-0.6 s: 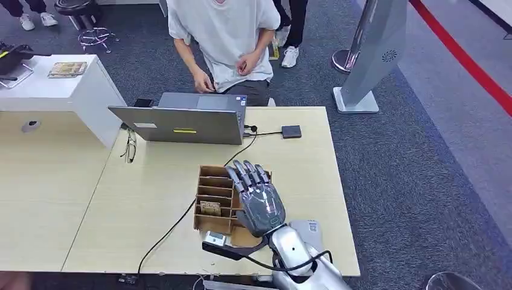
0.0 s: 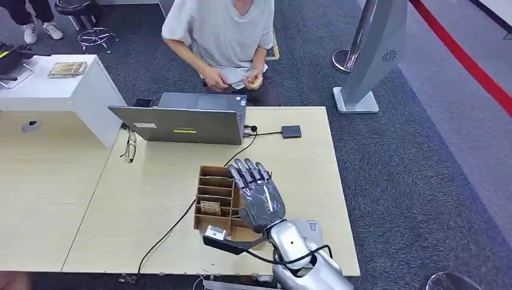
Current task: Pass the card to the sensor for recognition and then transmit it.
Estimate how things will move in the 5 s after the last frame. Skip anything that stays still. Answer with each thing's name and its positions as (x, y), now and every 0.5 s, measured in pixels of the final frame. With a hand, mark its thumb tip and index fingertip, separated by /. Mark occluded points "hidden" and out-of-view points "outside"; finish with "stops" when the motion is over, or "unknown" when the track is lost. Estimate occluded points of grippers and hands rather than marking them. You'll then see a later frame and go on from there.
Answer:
grey robot hand: (241, 211)/(230, 166) (245, 207)/(234, 162) (249, 203)/(238, 158) (251, 198)/(241, 157) (249, 192)/(242, 163) (248, 186)/(244, 168) (247, 182)/(244, 170) (246, 179)/(243, 169) (250, 172)/(245, 166) (258, 165)/(251, 161) (256, 161)/(251, 152)
human hand on the left: (227, 85)/(222, 90) outside outside outside outside outside outside (303, 92)/(302, 100) (264, 91)/(265, 98) (241, 69)/(242, 82) (234, 66)/(235, 84)
human hand on the right: (250, 79)/(248, 87) outside outside outside outside outside outside (302, 84)/(304, 90) (271, 94)/(269, 101) (263, 92)/(258, 100) (268, 93)/(263, 100)

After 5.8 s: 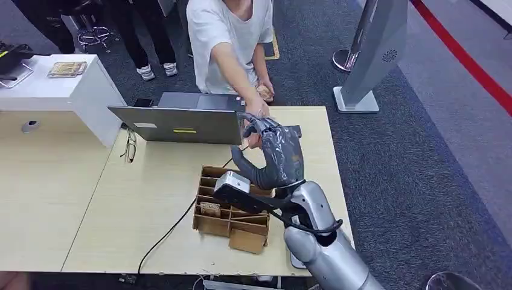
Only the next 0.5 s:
grey robot hand: (234, 147)/(239, 115) (248, 210)/(227, 141)
human hand on the left: (247, 139)/(253, 147) (262, 84)/(264, 91)
human hand on the right: (271, 93)/(267, 100) (267, 80)/(261, 89)

